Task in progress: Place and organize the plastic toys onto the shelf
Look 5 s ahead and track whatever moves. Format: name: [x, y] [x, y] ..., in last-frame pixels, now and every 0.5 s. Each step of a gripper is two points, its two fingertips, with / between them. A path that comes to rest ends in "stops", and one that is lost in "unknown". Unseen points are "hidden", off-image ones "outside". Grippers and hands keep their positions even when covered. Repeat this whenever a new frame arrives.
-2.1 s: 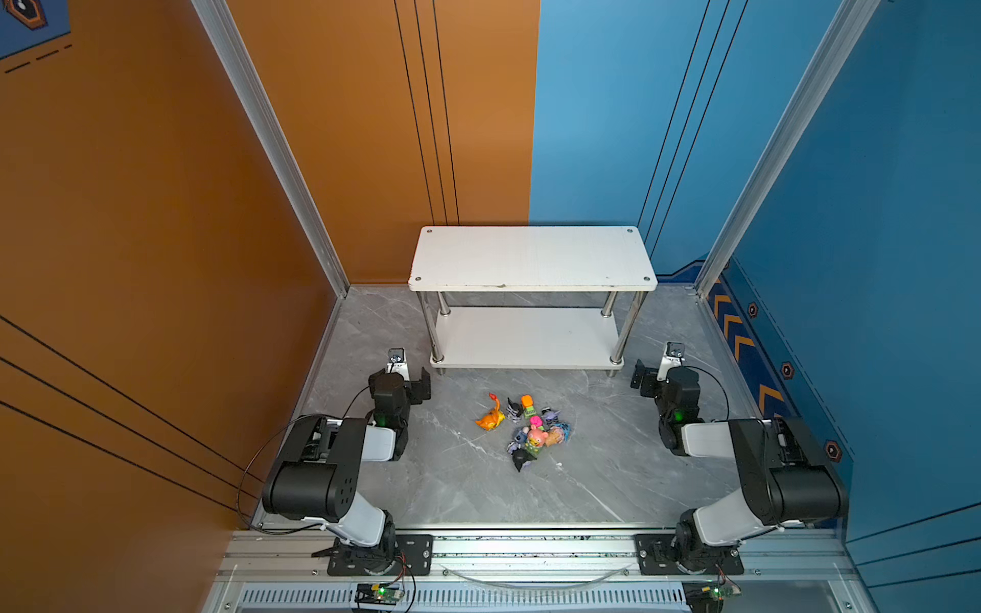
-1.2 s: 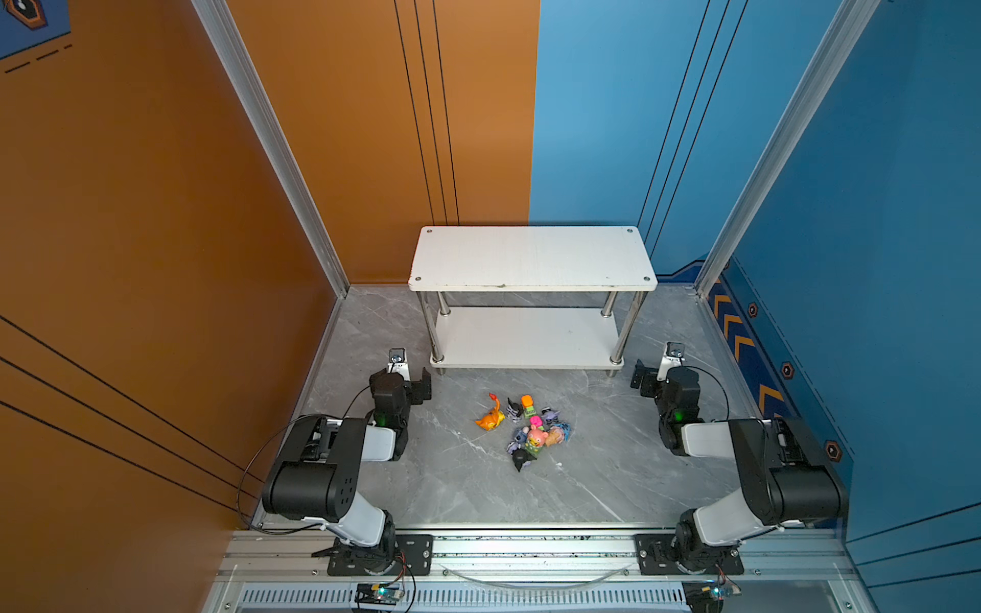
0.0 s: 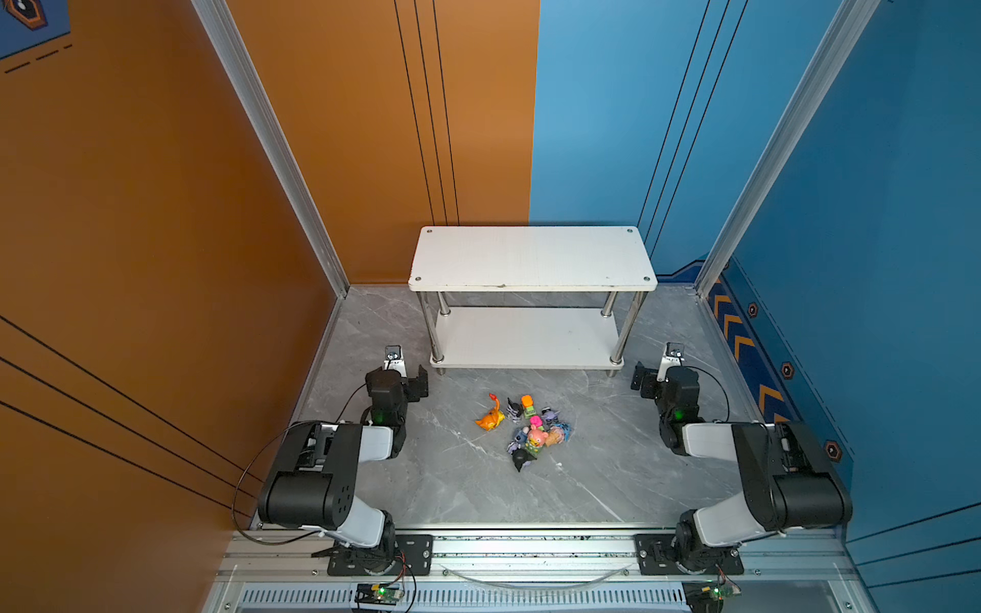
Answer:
robot's left gripper: [383, 368]/[421, 367] [372, 364]/[413, 358] [416, 383]/[457, 386] [449, 417]/[486, 435] [466, 426]/[497, 448] [474, 420]/[498, 437] [473, 418]/[495, 433] [479, 420]/[496, 432] [482, 420]/[496, 430] [482, 410]/[508, 432] [502, 436]/[525, 465]
robot's right gripper: [639, 364]/[678, 369] [652, 343]/[690, 356] [605, 372]/[642, 372] [599, 375]/[636, 374] [597, 377]/[633, 376] [596, 378]/[632, 377] [596, 378]/[632, 377] [595, 377]/[631, 376] [592, 373]/[628, 372] [584, 376]/[620, 373] [581, 373]/[617, 369]

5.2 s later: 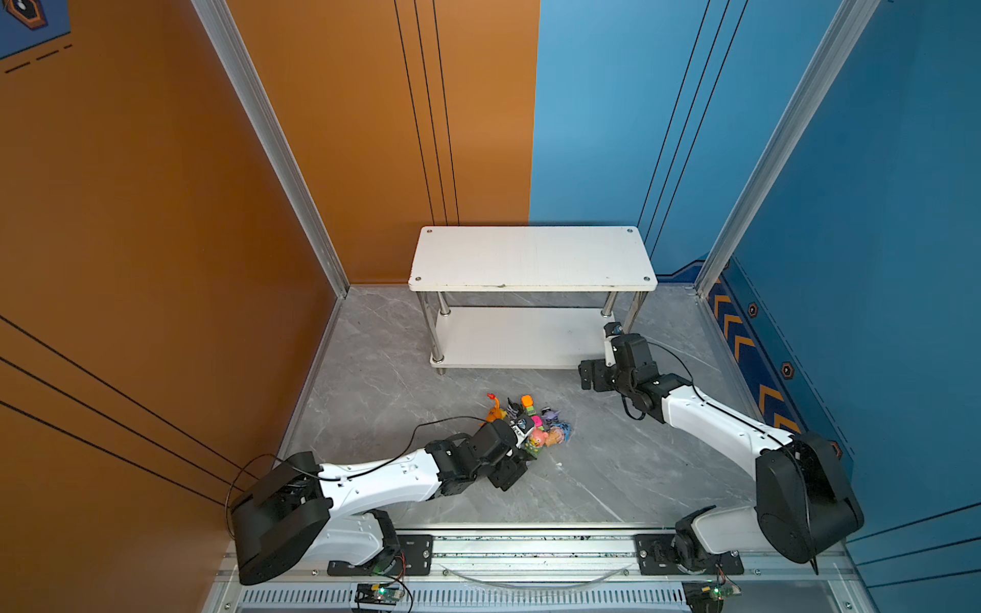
black-eared figurine: hidden hidden hidden hidden hidden hidden hidden hidden hidden [500, 403] [492, 376]
robot's left gripper: [501, 436]/[524, 464] [503, 434]/[527, 462] [504, 438]/[527, 465] [509, 436]/[532, 461] [510, 438]/[528, 458] [499, 435]/[519, 455] [494, 435]/[518, 458] [495, 440]/[515, 457] [496, 430]/[515, 445] [487, 400]/[504, 403] [492, 381]/[499, 373]
robot's right gripper: [580, 368]/[615, 365] [578, 368]/[613, 364] [578, 368]/[614, 364] [578, 368]/[614, 364] [579, 369]/[615, 366] [581, 375]/[617, 371] [582, 376]/[618, 372] [582, 377]/[618, 373] [582, 377]/[618, 373] [562, 387]/[594, 373] [525, 406]/[542, 375]

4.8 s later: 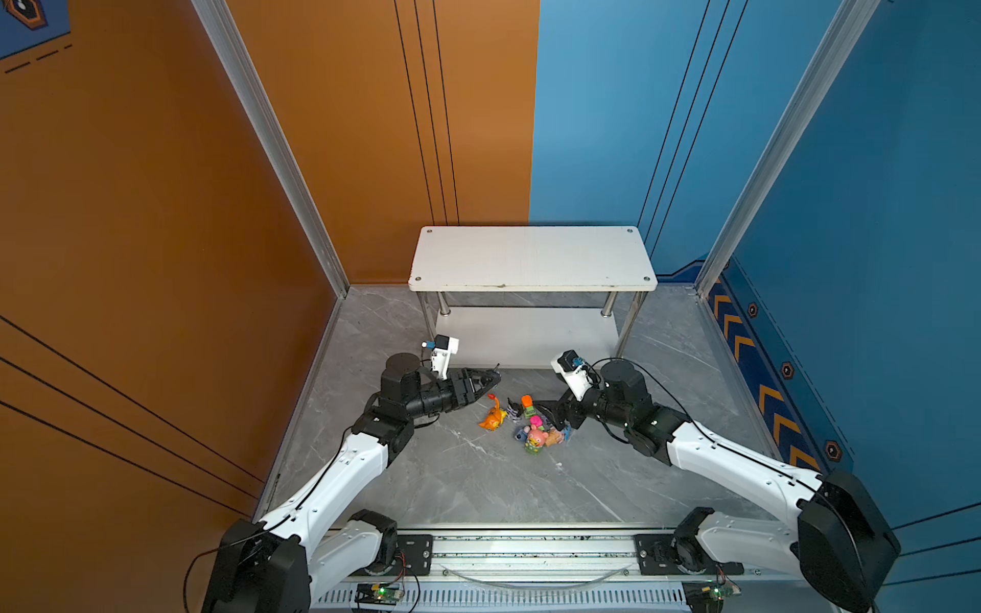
black-eared figurine: [492, 379] [492, 373] [492, 376] [492, 379] hidden hidden [489, 369] [482, 350] [471, 332] [463, 331] [460, 333]
robot's left gripper: [489, 384]/[499, 378] [492, 383]/[498, 375] [491, 384]/[497, 376] [487, 386]/[493, 378] [486, 384]/[492, 376] [484, 384]/[490, 376] [474, 390]/[485, 378] [446, 403]/[467, 392] stops
robot's right gripper: [534, 403]/[556, 377] [507, 391]/[518, 355] [489, 402]/[498, 366] [482, 393]/[491, 366] [478, 388]/[484, 369] [477, 388]/[482, 372] [484, 374]/[492, 360] [485, 361]/[496, 352] [468, 336]/[479, 329] [458, 331]/[469, 324] [456, 339]/[467, 332]

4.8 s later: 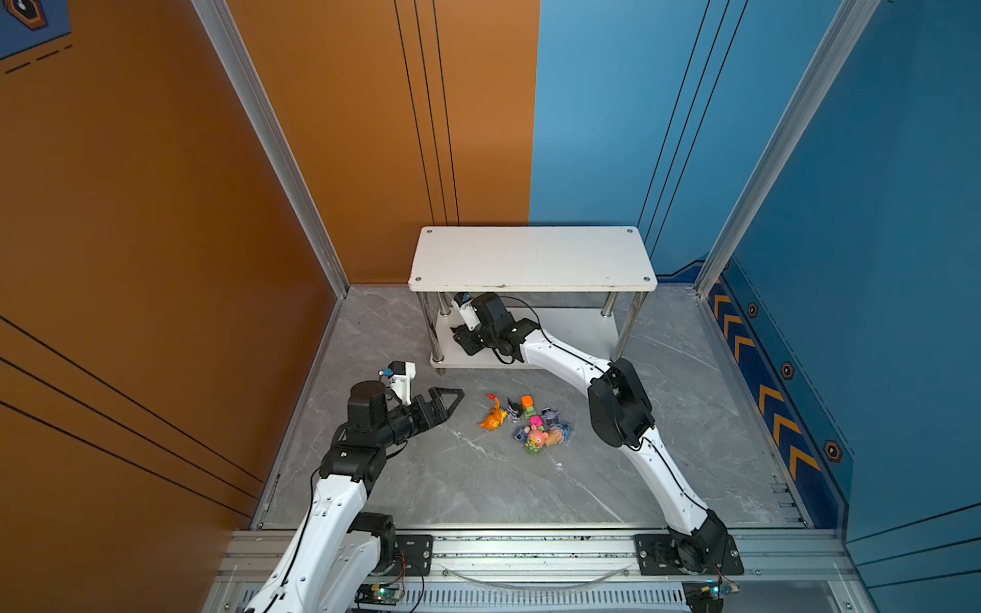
robot's right gripper: [456, 336]/[467, 329] [456, 339]/[466, 333] [456, 342]/[471, 334] [457, 345]/[477, 334] [471, 360]/[492, 346] [497, 387]/[517, 368] [511, 408]/[526, 388] [512, 423]/[524, 404] stops

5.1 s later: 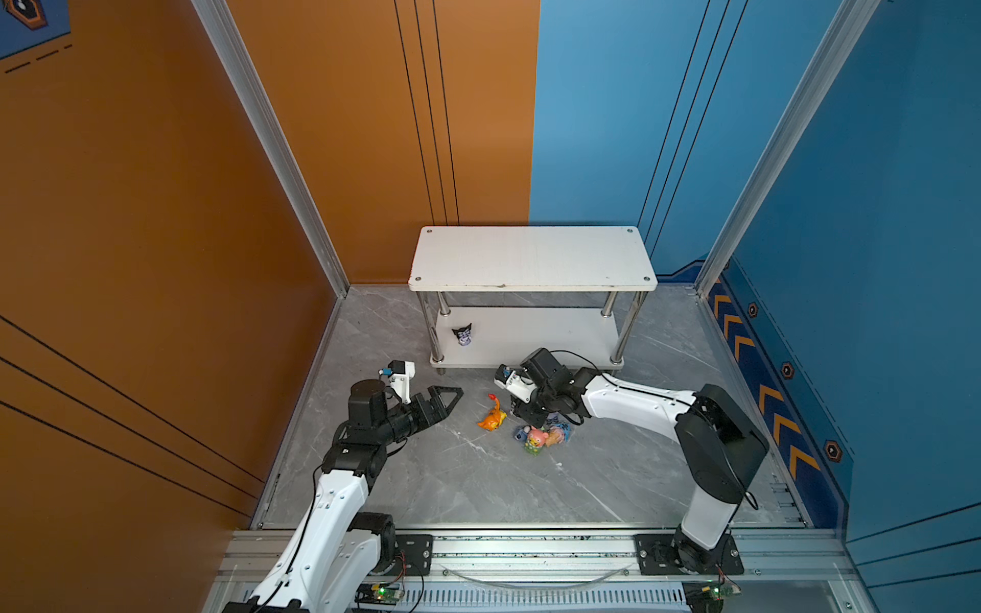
robot's right gripper: [516, 413]/[522, 402] [500, 363]/[507, 352] [500, 360]/[507, 350] [498, 347]/[505, 338] [495, 341]/[502, 332] [491, 342]/[497, 331] [490, 345]/[499, 329] [496, 353]/[508, 333] [524, 368]/[539, 347] [551, 406]/[567, 386] [546, 422]/[562, 402]

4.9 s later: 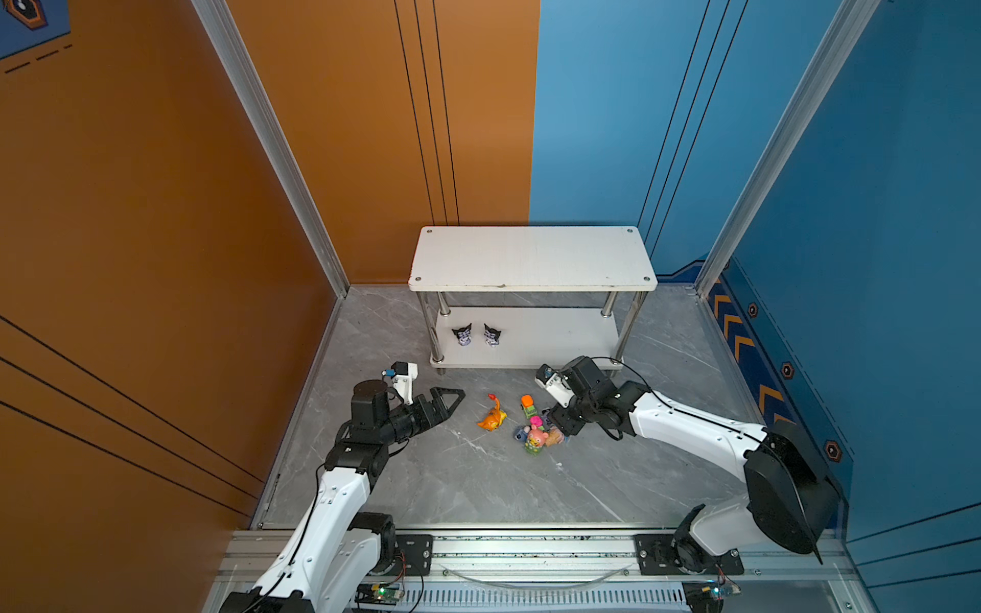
purple and black figurine: [549, 417] hidden hidden hidden hidden hidden hidden hidden hidden hidden [523, 334]
robot's right gripper: [549, 419]/[566, 399] [543, 427]/[560, 406] [544, 429]/[558, 413] [547, 424]/[557, 413] [550, 411]/[560, 401] [540, 370]/[551, 361] [529, 359]/[539, 350] [525, 346]/[535, 338] [520, 342]/[530, 334] [517, 346]/[533, 334] [526, 360]/[544, 345]

